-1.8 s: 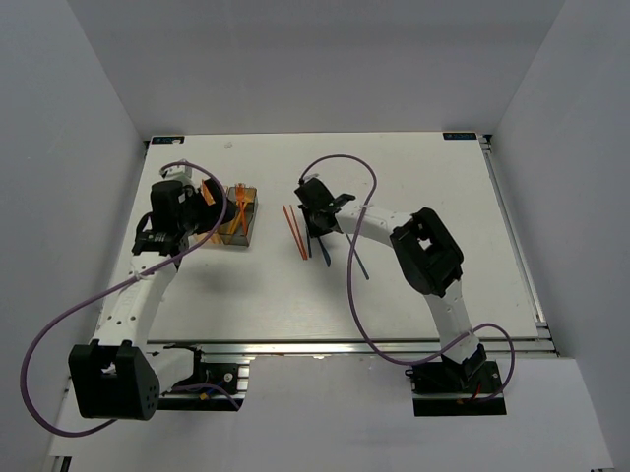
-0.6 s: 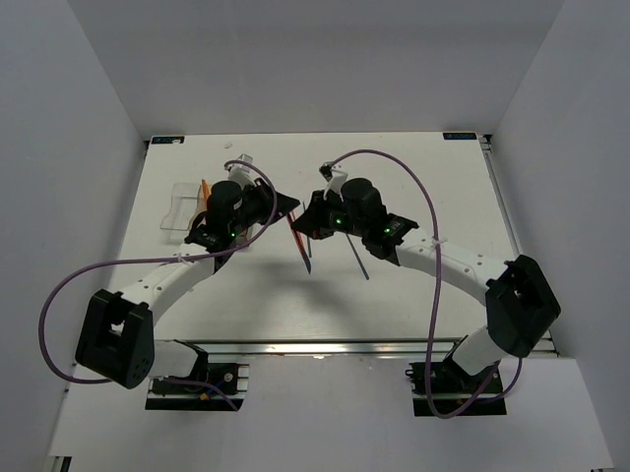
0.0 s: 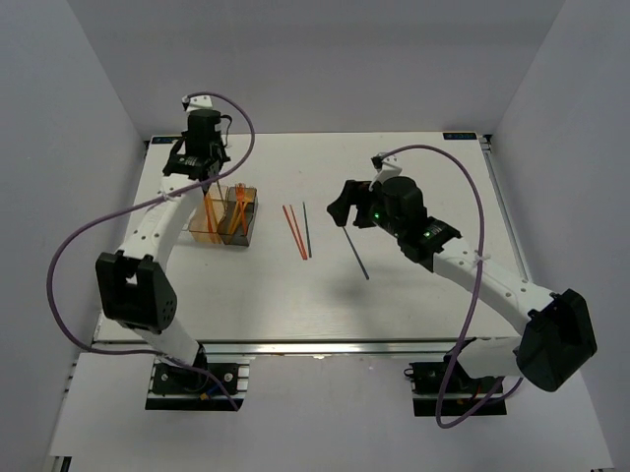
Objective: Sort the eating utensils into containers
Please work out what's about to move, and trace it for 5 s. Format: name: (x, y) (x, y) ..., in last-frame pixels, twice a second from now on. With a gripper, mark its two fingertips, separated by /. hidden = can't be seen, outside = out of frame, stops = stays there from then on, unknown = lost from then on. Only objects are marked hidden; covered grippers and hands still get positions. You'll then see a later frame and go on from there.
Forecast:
dark blue plastic knife: (218, 180) (206, 197) (206, 206) (206, 210) (206, 210) hidden (206, 210) stops
dark blue chopstick: (355, 251) (355, 251) (355, 251) (355, 251) (355, 251) (346, 248) (313, 228) (273, 216) (201, 186) (181, 196) (184, 210)
robot's left gripper: (210, 152)/(210, 152) (195, 161)/(196, 161) (184, 173)/(204, 168) (171, 158)/(203, 146) (189, 193)/(220, 183) (244, 227)/(270, 218) (296, 218)/(314, 212) (300, 204)/(300, 204) (172, 156)/(172, 156) (171, 171)/(171, 171) (149, 173)/(180, 164)
robot's right gripper: (328, 207)/(355, 205) (338, 223)/(365, 219) (345, 226)/(372, 222) (358, 249)/(372, 246) (357, 257)/(360, 256) (351, 259)/(351, 259) (315, 237)/(315, 237) (303, 233)/(320, 232) (338, 235)/(361, 233) (337, 242)/(359, 238) (304, 215)/(329, 210)

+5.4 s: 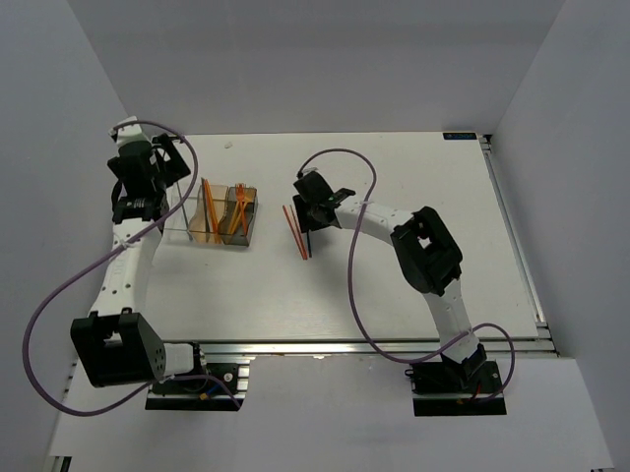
dark blue chopstick: (307, 229) (307, 228) (317, 226) (317, 224) (289, 215) (213, 181) (186, 187) (182, 200) (177, 210) stops
robot's left gripper: (144, 175)/(176, 160) (158, 193)/(189, 179) (209, 207)/(233, 194) (293, 213)/(310, 205) (305, 203)/(305, 203) (193, 156)/(193, 156) (179, 165)/(179, 165) (173, 178)/(173, 178) (157, 188)/(184, 182) (150, 175)/(183, 161) (171, 185)/(201, 173)
robot's right gripper: (304, 227)/(318, 223) (308, 231)/(308, 231) (325, 240)/(325, 240) (312, 224)/(312, 224) (299, 225)/(308, 223) (324, 220)/(349, 217) (326, 234)/(351, 229) (323, 239)/(347, 233) (300, 227)/(324, 221) (300, 228)/(306, 226) (300, 232)/(306, 229)

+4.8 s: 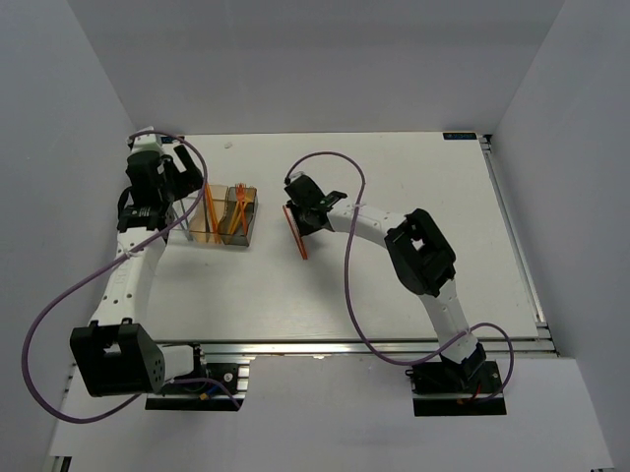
orange chopstick: (298, 232) (298, 232) (301, 232) (313, 223) (309, 209) (282, 186) (203, 183) (180, 193) (183, 202) stops
robot's left gripper: (166, 184)/(197, 171) (176, 184)/(206, 173) (178, 184)/(208, 173) (215, 186)/(241, 176) (291, 197)/(310, 189) (302, 189)/(302, 189) (181, 158)/(181, 158) (172, 172)/(172, 172) (162, 190)/(175, 187) (134, 166)/(166, 152) (150, 182)/(182, 168)
robot's right gripper: (301, 230)/(307, 228) (298, 233)/(303, 230) (302, 239)/(306, 237) (321, 241)/(321, 241) (311, 213)/(311, 213) (292, 215)/(312, 211) (324, 216)/(350, 213) (322, 235)/(347, 230) (292, 224)/(318, 216) (283, 237)/(302, 228) (287, 217)/(287, 217)

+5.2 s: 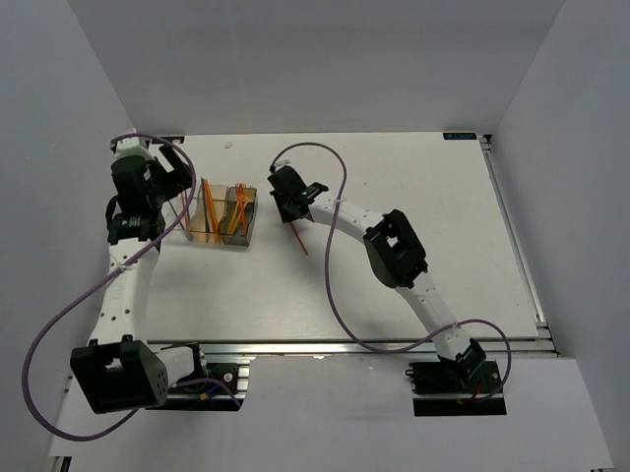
orange chopstick: (294, 229) (310, 242) (301, 243) (288, 237) (198, 190) (168, 188) (173, 200) (173, 207) stops
robot's left gripper: (157, 181)/(188, 167) (260, 212)/(279, 204) (280, 209)/(292, 204) (285, 199)/(285, 199) (159, 133)/(159, 133) (153, 155)/(153, 155) (158, 165)/(158, 165) (139, 169)/(167, 158) (127, 197)/(158, 176) (150, 241)/(180, 223) (149, 245)/(180, 226)
robot's right gripper: (289, 216)/(289, 216) (301, 224)/(301, 224) (289, 220)/(289, 220) (282, 218)/(299, 214) (339, 217)/(363, 215) (342, 230)/(365, 226) (342, 229)/(364, 226) (345, 230)/(368, 227) (375, 220)/(404, 218) (411, 239)/(444, 239) (416, 251)/(449, 252)

